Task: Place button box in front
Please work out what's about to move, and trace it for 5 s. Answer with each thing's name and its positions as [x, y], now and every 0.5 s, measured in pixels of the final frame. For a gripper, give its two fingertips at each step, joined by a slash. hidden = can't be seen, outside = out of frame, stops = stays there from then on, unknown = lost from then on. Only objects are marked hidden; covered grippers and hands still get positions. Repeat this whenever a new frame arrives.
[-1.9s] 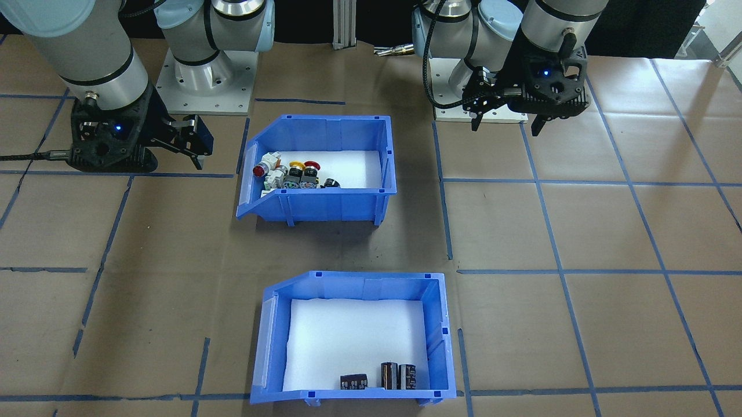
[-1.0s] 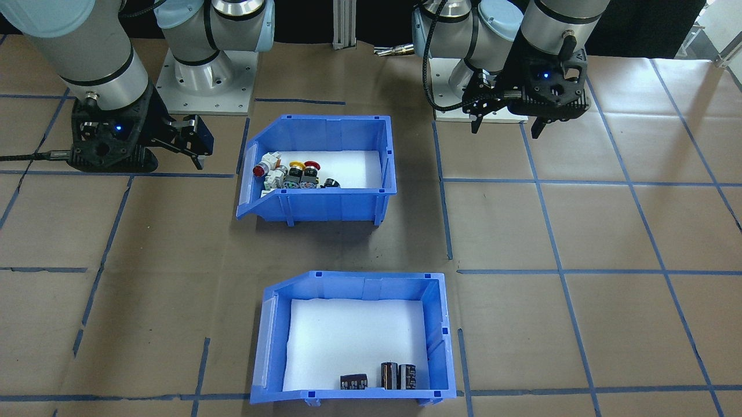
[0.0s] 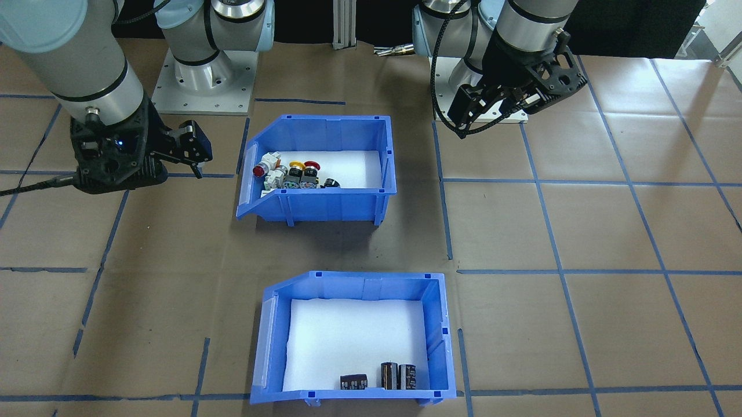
blue bin with black cylinders: [354, 337] [354, 337] [354, 337] [354, 337] [354, 337] [354, 337] [354, 337] [354, 337] [354, 337] [314, 344] [266, 352]
left gripper: [130, 180]/[199, 176] [130, 217]/[197, 201] [214, 263]/[255, 243] [305, 310]/[318, 287] [333, 307]/[343, 285] [361, 303]/[367, 282] [379, 303]/[382, 283] [371, 310]/[374, 290] [373, 299]/[373, 292] [332, 303]/[333, 297] [284, 309]/[285, 302]
right gripper: [461, 137]/[510, 123] [426, 120]/[448, 104] [396, 118]/[407, 101] [366, 117]/[369, 101] [360, 121]/[362, 105] [353, 125]/[355, 108] [347, 130]/[350, 114] [345, 138]/[347, 124] [344, 135]/[345, 129] stops

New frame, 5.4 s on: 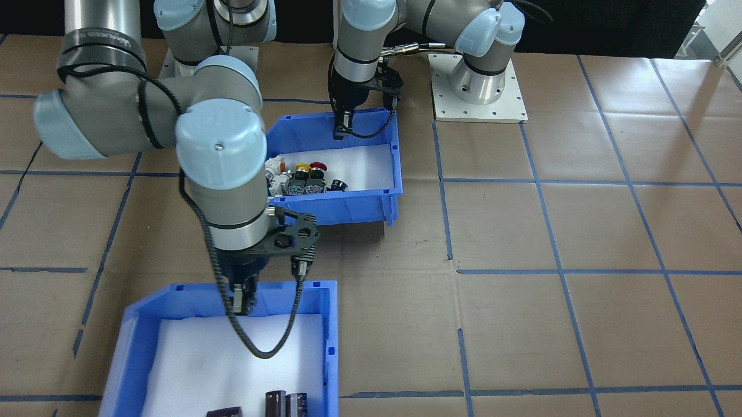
blue bin with push buttons: [327, 169] [352, 210] [371, 253] [336, 304] [315, 335] [311, 342] stops
blue bin with black cylinders: [224, 359] [154, 326] [90, 292] [84, 253] [82, 232] [85, 229] [101, 220] [128, 204] [155, 189] [199, 180] [246, 173]
left gripper: [241, 314]/[243, 307] [155, 276]/[158, 269] [77, 238]/[82, 232] [81, 203]/[86, 198] [85, 183]/[89, 178] [87, 181]/[92, 176] [104, 172]/[108, 167] [131, 158]/[135, 154] [159, 145]/[163, 140] [205, 138]/[207, 134] [254, 134]/[254, 129]
right gripper: [340, 139]/[340, 134] [364, 174]/[365, 169] [384, 211]/[385, 205] [358, 263]/[360, 257] [341, 295]/[344, 289] [334, 304]/[337, 297] [347, 297]/[353, 287] [377, 278]/[387, 263] [407, 259]/[421, 238] [425, 214]/[457, 202] [442, 165]/[493, 164]

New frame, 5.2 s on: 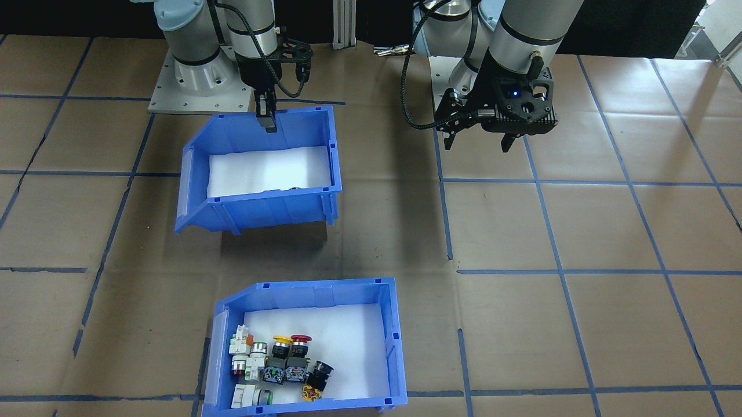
blue bin with black cylinders: [262, 170] [278, 176] [294, 181] [304, 182] stops
left gripper: [270, 132]/[270, 127] [288, 138]/[288, 134] [306, 144]/[306, 139] [317, 146]/[317, 142] [301, 152]/[304, 142] [275, 158]/[283, 142] [236, 165]/[256, 145] [164, 174]/[215, 158] [123, 177]/[192, 166] [128, 171]/[197, 166] [134, 164]/[202, 167]
right gripper: [448, 148]/[506, 152] [451, 146]/[510, 152] [456, 144]/[515, 152] [474, 136]/[532, 144] [480, 133]/[537, 140] [481, 131]/[538, 137] [482, 130]/[539, 136] [480, 131]/[538, 137] [477, 132]/[535, 138] [472, 131]/[530, 137] [467, 130]/[526, 137]

